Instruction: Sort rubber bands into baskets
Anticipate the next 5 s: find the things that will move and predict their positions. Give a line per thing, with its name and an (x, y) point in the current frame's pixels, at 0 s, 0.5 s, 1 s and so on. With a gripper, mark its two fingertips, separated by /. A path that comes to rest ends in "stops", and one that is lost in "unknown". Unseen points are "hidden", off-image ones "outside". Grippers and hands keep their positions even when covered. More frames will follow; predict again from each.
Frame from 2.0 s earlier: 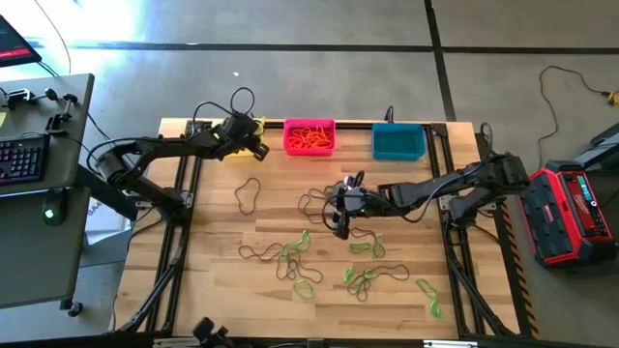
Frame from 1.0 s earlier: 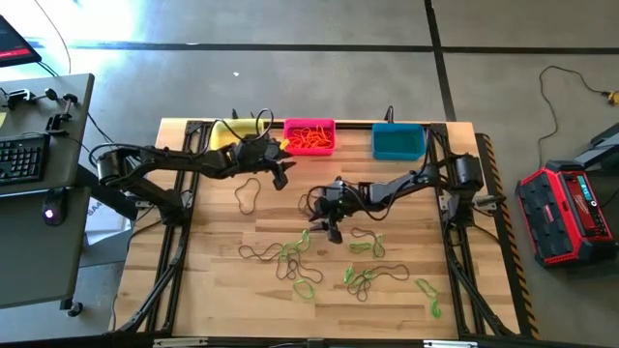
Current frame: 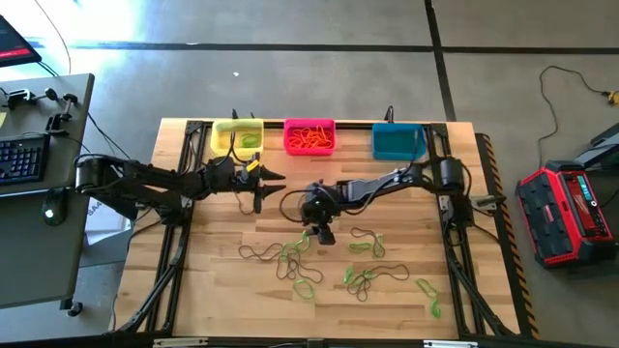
green rubber band: (302, 241) (302, 238) hidden hidden hidden hidden hidden (254, 137) (251, 138) stops
robot's left gripper: (286, 179)/(287, 186) (284, 189)/(284, 196) (282, 194)/(283, 202) (282, 193)/(284, 206) (284, 192)/(285, 205) (284, 194)/(284, 194) (275, 166)/(275, 166) (252, 132)/(252, 132) (241, 136)/(242, 136) (243, 135)/(249, 138) (258, 138)/(265, 143)
robot's right gripper: (307, 235)/(304, 227) (304, 231)/(304, 231) (293, 200)/(293, 200) (290, 191)/(290, 191) (288, 188)/(288, 188) (287, 191)/(287, 191) (287, 197)/(289, 185) (287, 197)/(289, 184) (289, 199)/(291, 186) (293, 201)/(296, 189) (324, 211)/(327, 200)

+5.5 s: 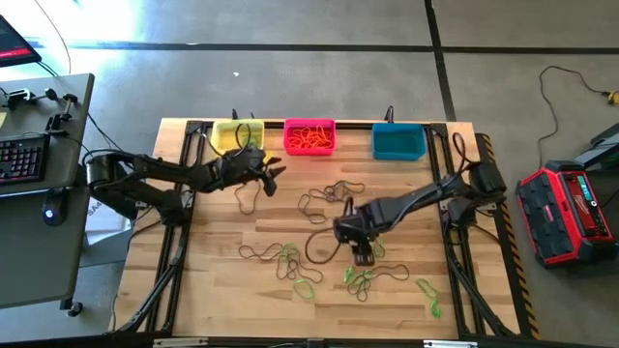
green rubber band: hidden hidden hidden hidden (306, 207) (304, 205) (302, 206) (301, 206) (296, 195) (282, 166) (258, 140)
robot's left gripper: (282, 160)/(286, 167) (284, 165)/(288, 173) (288, 174)/(291, 182) (292, 191)/(293, 200) (296, 197)/(297, 209) (296, 201)/(296, 214) (297, 200)/(297, 213) (299, 205)/(299, 210) (296, 197)/(296, 197) (277, 157)/(277, 157) (251, 130)/(251, 130)
robot's right gripper: (356, 251)/(355, 239) (363, 252)/(363, 243) (359, 245)/(359, 245) (319, 223)/(319, 222) (308, 211)/(308, 211) (302, 214)/(302, 214) (300, 215)/(300, 215) (299, 218)/(299, 218) (301, 218)/(301, 211) (302, 217)/(303, 206) (302, 217)/(303, 206)

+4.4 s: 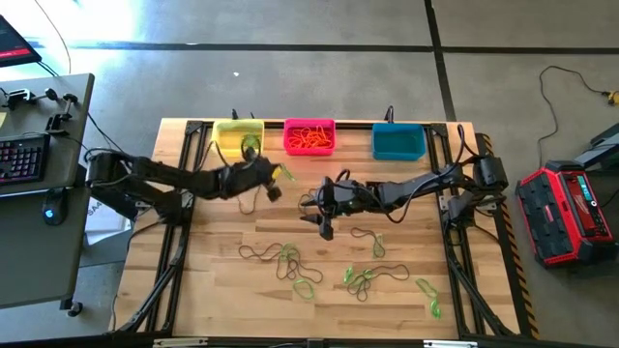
green rubber band: (287, 173) (262, 142) (246, 135) (247, 136) (249, 139) stops
robot's left gripper: (283, 166)/(284, 166) (255, 133)/(255, 133) (240, 130)/(240, 130) (240, 130)/(244, 131) (242, 130)/(251, 135) (248, 137)/(255, 144) (247, 142)/(254, 150) (270, 192)/(269, 203) (285, 230)/(283, 241) (294, 239)/(292, 249) (293, 242)/(292, 246)

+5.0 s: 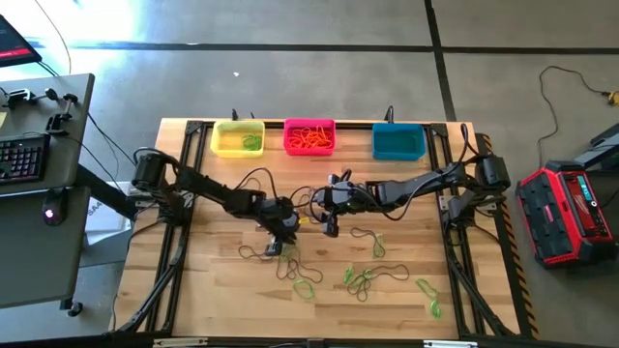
green rubber band: (288, 253) (285, 246) (265, 179) (252, 138) hidden (247, 140) stops
robot's left gripper: (293, 242)/(292, 246) (287, 231)/(287, 231) (265, 175)/(265, 175) (240, 139)/(240, 139) (239, 136)/(241, 138) (255, 131)/(260, 136) (267, 145)/(270, 152) (272, 154)/(275, 161) stops
robot's right gripper: (310, 214)/(312, 202) (311, 214)/(312, 202) (311, 214)/(312, 202) (311, 209)/(313, 198) (315, 198)/(315, 198) (330, 208)/(330, 208) (368, 232)/(368, 232) (380, 237)/(384, 232) stops

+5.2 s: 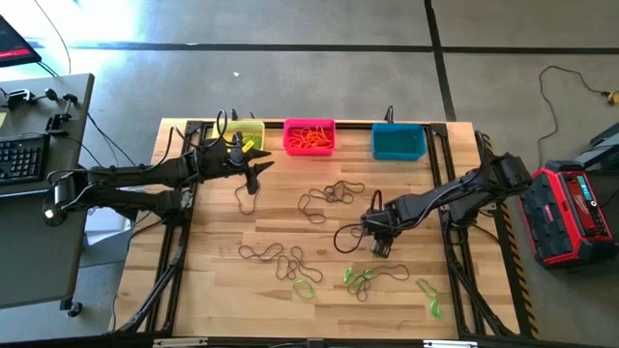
green rubber band: (378, 246) hidden (352, 201) (337, 200) (326, 197) (317, 194) (308, 190) hidden hidden (248, 140) hidden
robot's left gripper: (272, 154)/(274, 162) (275, 162)/(277, 170) (285, 177)/(286, 186) (303, 186)/(304, 198) (321, 195)/(323, 207) (326, 202)/(327, 208) (316, 198)/(316, 198) (272, 150)/(272, 150) (245, 135)/(245, 135) (243, 134)/(248, 138) (261, 136)/(267, 142)
robot's right gripper: (380, 239)/(382, 234) (379, 222)/(379, 222) (363, 197)/(363, 197) (339, 197)/(339, 197) (334, 196)/(334, 196) (333, 197)/(333, 197) (332, 200)/(336, 191) (333, 201)/(339, 189) (333, 201)/(339, 189) (333, 202)/(339, 191) (344, 249)/(344, 236)

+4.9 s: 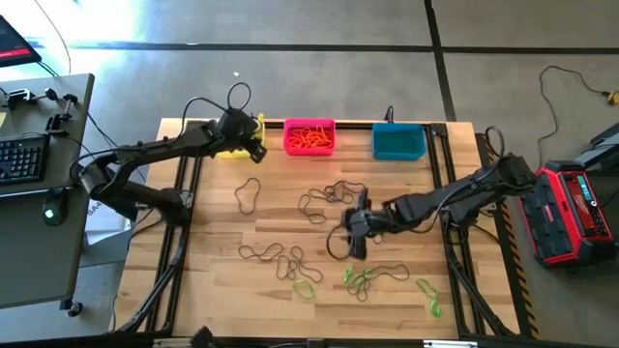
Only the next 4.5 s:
green rubber band: (348, 275) (348, 275) (348, 275) (334, 244) (321, 218) (314, 209) (299, 191) (278, 167) (257, 142) (246, 136)
robot's left gripper: (255, 134)/(261, 140) (283, 150)/(287, 158) (287, 159)/(291, 167) (297, 182)/(298, 191) (310, 204)/(310, 217) (314, 202)/(314, 216) (311, 204)/(311, 205) (298, 186)/(298, 186) (254, 147)/(254, 147) (238, 140)/(238, 140)
robot's right gripper: (340, 237)/(342, 224) (349, 272)/(349, 260) (351, 272)/(351, 267) (339, 238)/(339, 238) (322, 208)/(322, 208) (316, 203)/(316, 203) (316, 204)/(316, 203) (315, 207)/(319, 196) stops

